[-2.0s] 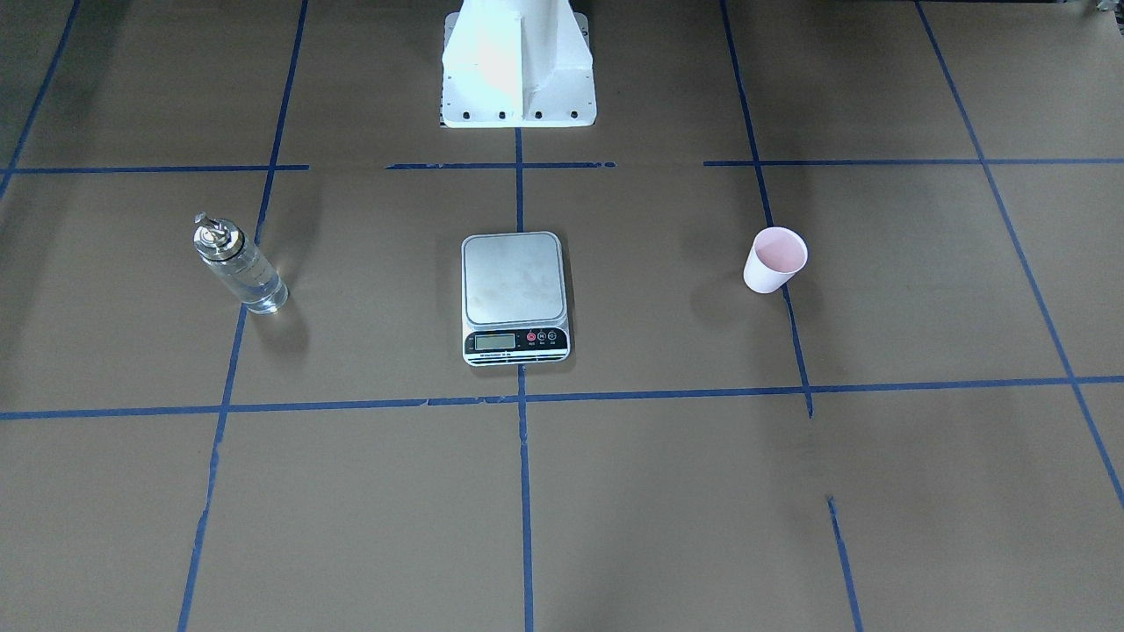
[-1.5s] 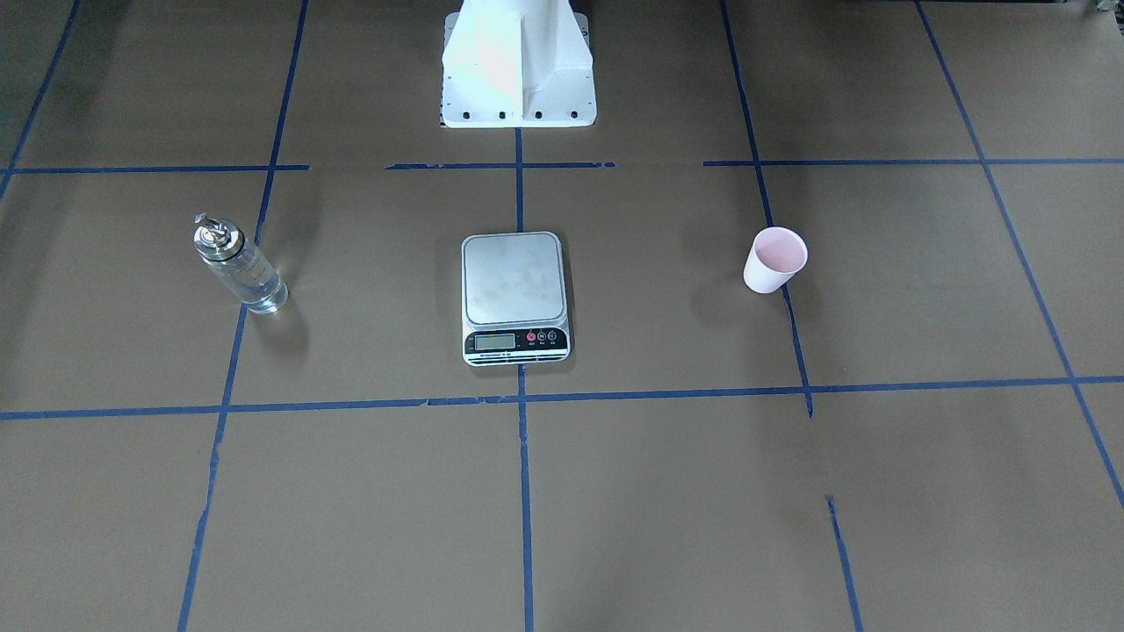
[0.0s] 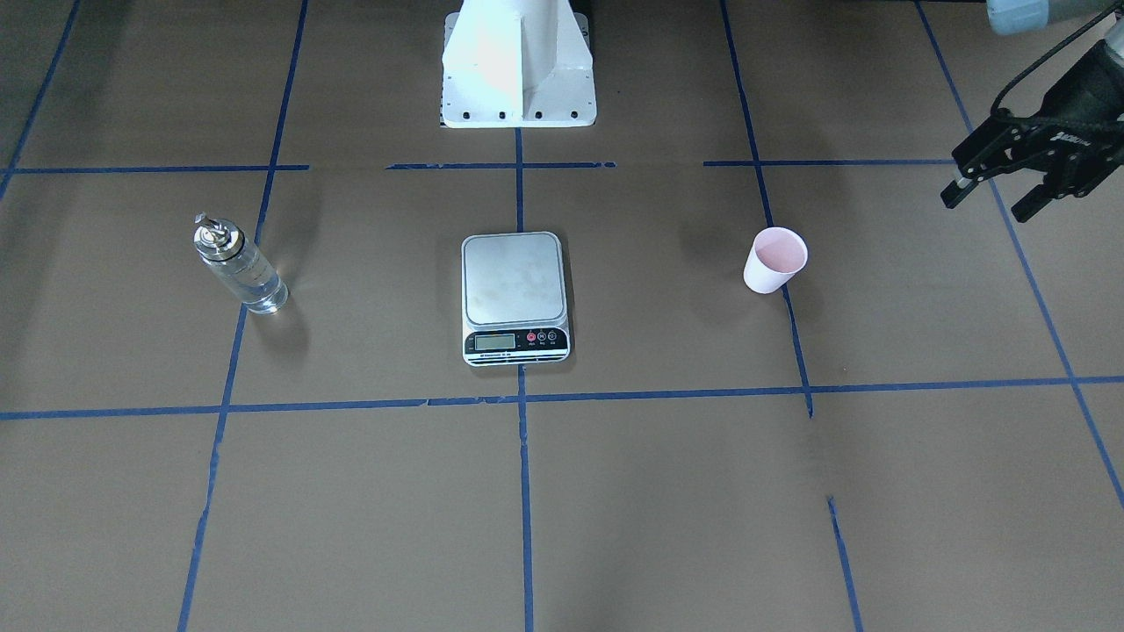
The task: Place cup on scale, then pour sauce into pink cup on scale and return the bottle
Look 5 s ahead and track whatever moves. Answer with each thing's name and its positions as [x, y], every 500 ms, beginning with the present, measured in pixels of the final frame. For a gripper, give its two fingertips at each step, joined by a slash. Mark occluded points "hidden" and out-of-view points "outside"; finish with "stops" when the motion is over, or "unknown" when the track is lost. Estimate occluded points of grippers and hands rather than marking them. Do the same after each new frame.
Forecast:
pink cup: [775, 260] [775, 260] [775, 260] [775, 260] [774, 259] [770, 252] [766, 246] [694, 244] [614, 241] [534, 239] [523, 250]
robot's left gripper: [1013, 218]/[945, 205] [940, 234]/[879, 238] [864, 244]/[811, 257] [841, 244]/[788, 256] [826, 243]/[773, 254] [814, 247]/[776, 255] [788, 247]/[786, 247] [762, 222]/[760, 223] [654, 217]/[652, 218] [557, 225]/[555, 226] [536, 246]/[535, 247]

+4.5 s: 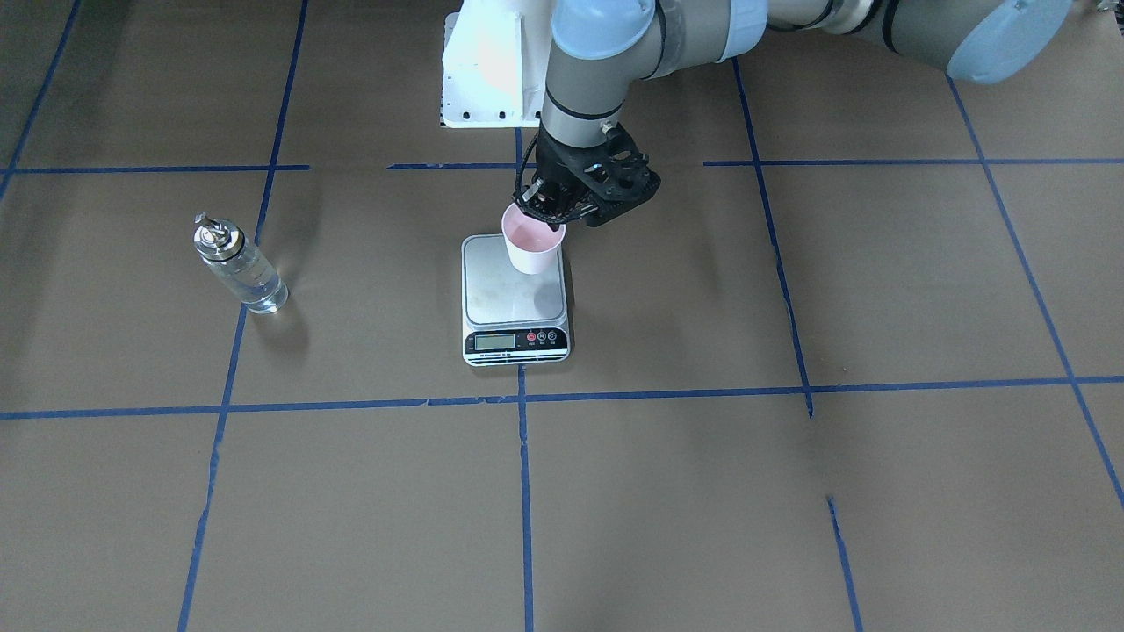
pink cup: [532, 239] [523, 250] [513, 261] stops
robot's left gripper: [556, 225]/[554, 226] [536, 246]/[535, 247] [534, 248]/[532, 249] [546, 239]/[515, 254] [574, 202]/[515, 224] [637, 172]/[571, 186] [731, 156]/[660, 161] [827, 174]/[749, 178] [940, 192]/[853, 193] [1088, 203]/[987, 197] outside/[1078, 201]
robot's right gripper: outside outside outside outside outside outside [169, 129]/[94, 133] [268, 135]/[196, 136] [264, 143]/[195, 143] [253, 192]/[189, 196] [257, 211]/[193, 215]

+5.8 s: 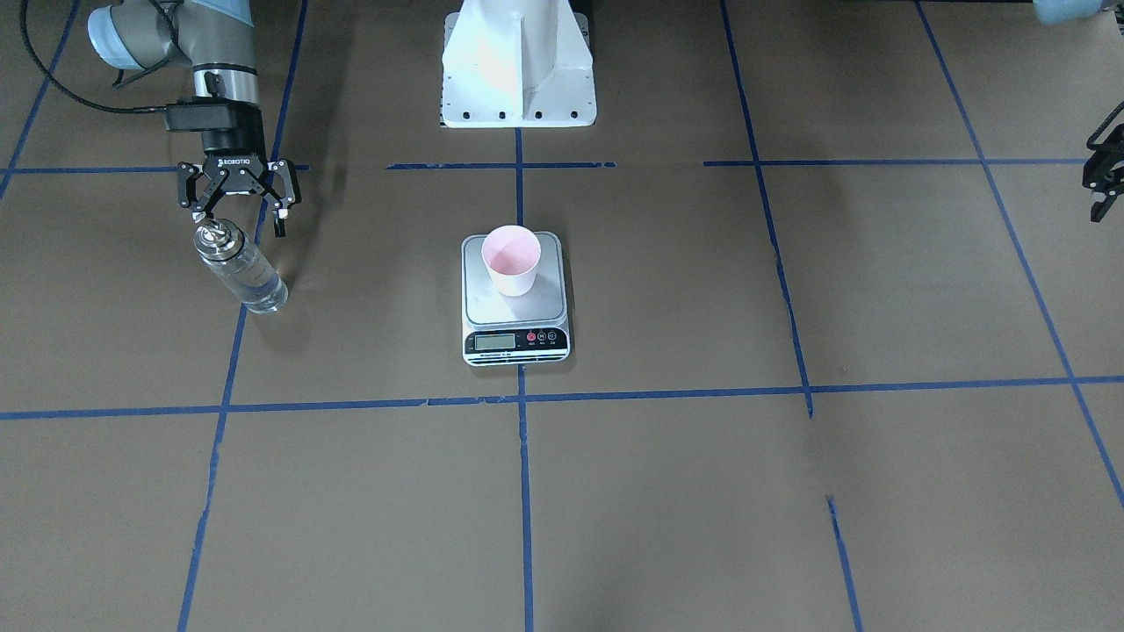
clear glass bottle with metal spout: [242, 267] [242, 267] [242, 267] [244, 267] [247, 267] [250, 267] [245, 264] [237, 261] [235, 257] [269, 250] [303, 244]
robot's left gripper: outside/[1101, 217] outside/[1105, 216] outside/[1110, 216] outside/[1110, 218] outside/[1111, 218] outside/[1115, 217] outside/[1122, 216] outside outside outside outside
robot's right gripper: [278, 238]/[214, 241] [273, 247]/[208, 248] [282, 257]/[216, 259] [276, 269]/[209, 270] [279, 277]/[212, 278] [276, 283]/[228, 285] [275, 272]/[226, 278] [264, 274]/[208, 282] [265, 277]/[203, 283] [281, 280]/[219, 281] [313, 267]/[256, 263]

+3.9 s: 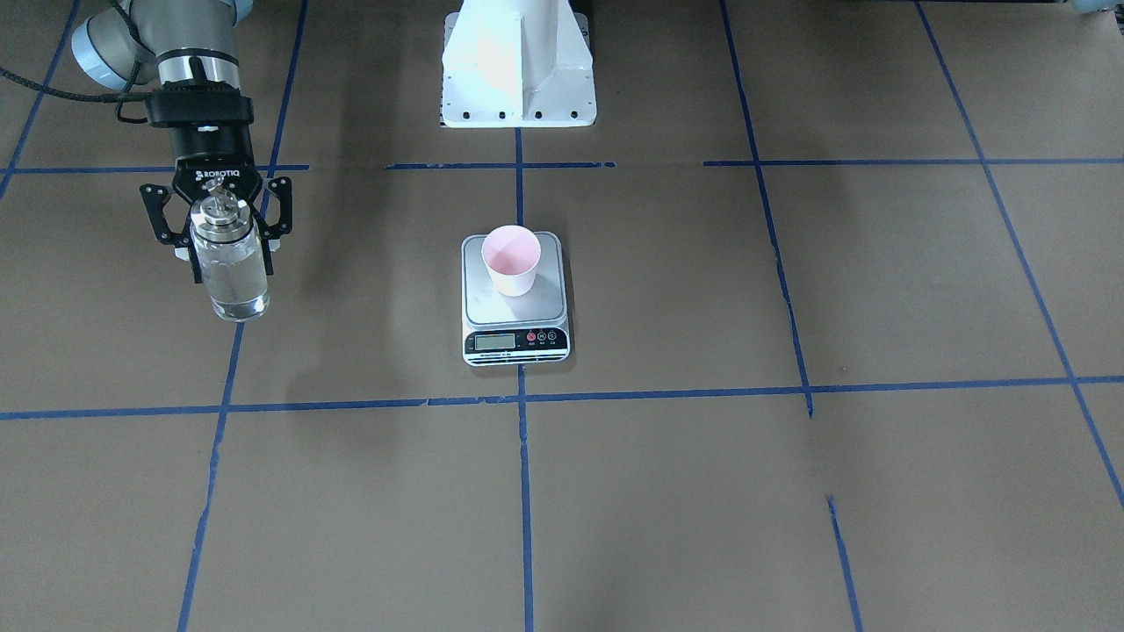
clear glass bottle with metal spout: [230, 258] [264, 251] [298, 245] [330, 239] [350, 242] [369, 245] stops
robot's right gripper: [264, 276]/[203, 282] [276, 281]/[213, 282] [309, 269]/[252, 266] [360, 260]/[311, 251] [377, 265]/[337, 252] [391, 267]/[359, 249] [381, 285]/[358, 263] [370, 285]/[358, 259] [367, 284]/[359, 257] [367, 283]/[360, 254] [369, 278]/[363, 248]

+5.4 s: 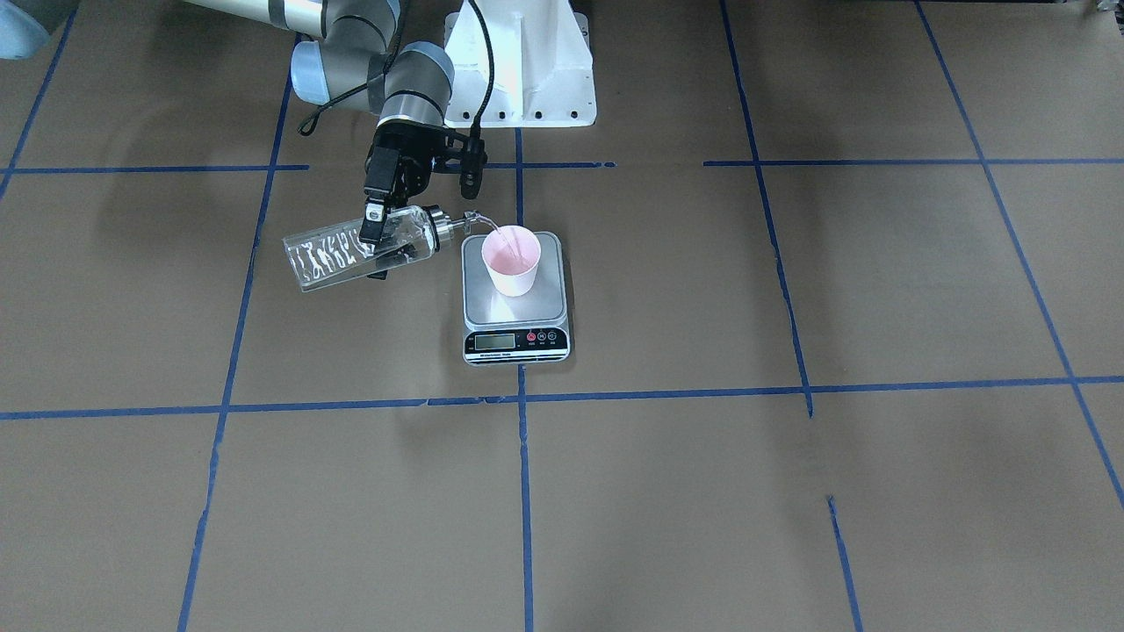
clear glass bottle with metal spout: [369, 248] [373, 246] [377, 245] [382, 244] [389, 243] [393, 241] [337, 262] [263, 291] [221, 310] [192, 326] [197, 326]
robot's right gripper: [372, 275]/[366, 243] [377, 271]/[369, 239] [384, 269]/[370, 239] [392, 270]/[371, 243] [404, 269]/[372, 246] [419, 259]/[371, 246] [391, 276]/[334, 271] [305, 309]/[247, 311] [244, 328]/[193, 327] [219, 346]/[170, 341] [223, 349]/[174, 343]

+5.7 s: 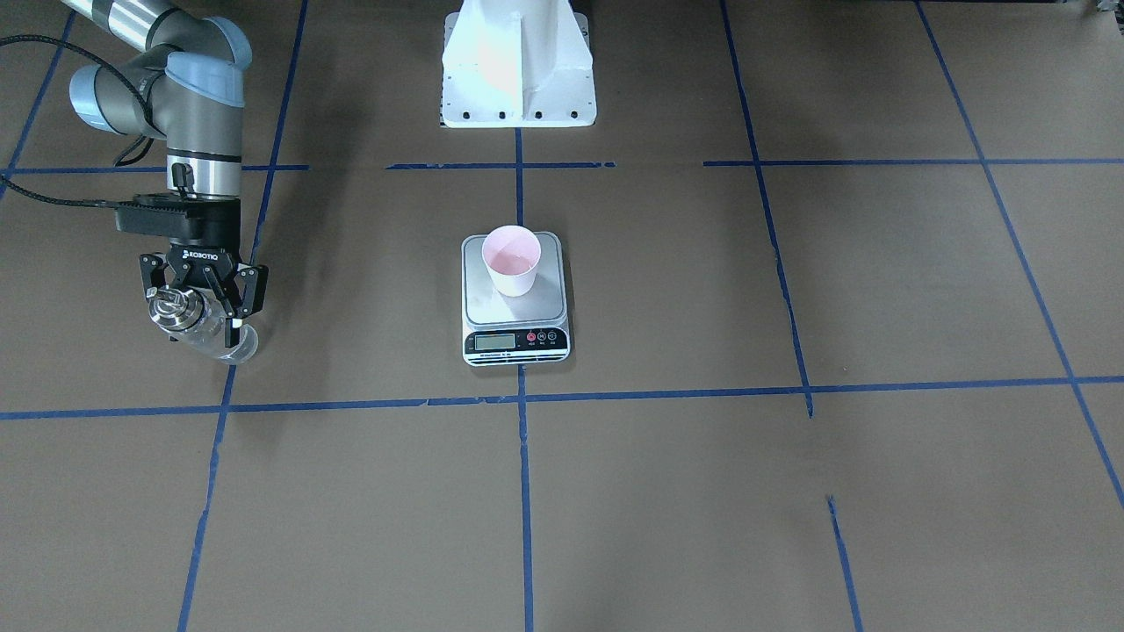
robot's right gripper: [229, 345]/[181, 339] [227, 343]/[179, 338] [229, 343]/[181, 337] [230, 343]/[182, 337] [230, 343]/[183, 337] [234, 342]/[180, 336] [246, 335]/[179, 328] [239, 299]/[172, 293] [253, 236]/[186, 227] [254, 176]/[186, 169] [233, 124]/[159, 117]

